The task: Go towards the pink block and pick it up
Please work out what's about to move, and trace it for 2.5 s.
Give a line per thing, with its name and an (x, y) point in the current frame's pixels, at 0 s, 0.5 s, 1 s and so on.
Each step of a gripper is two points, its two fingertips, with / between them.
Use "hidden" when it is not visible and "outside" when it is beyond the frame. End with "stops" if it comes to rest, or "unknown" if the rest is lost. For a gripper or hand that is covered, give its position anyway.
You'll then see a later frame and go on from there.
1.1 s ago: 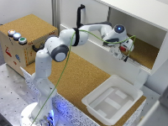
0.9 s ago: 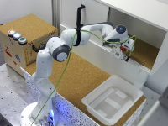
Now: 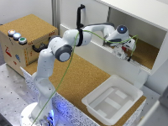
pink block: (124, 48) (124, 48) (122, 45) (114, 47) (104, 49) (96, 50)
gripper: (129, 49)/(122, 45) (128, 47)/(124, 45) (125, 44)/(122, 43) (118, 46)/(115, 44) (106, 48)/(103, 46) (94, 53)/(91, 52)

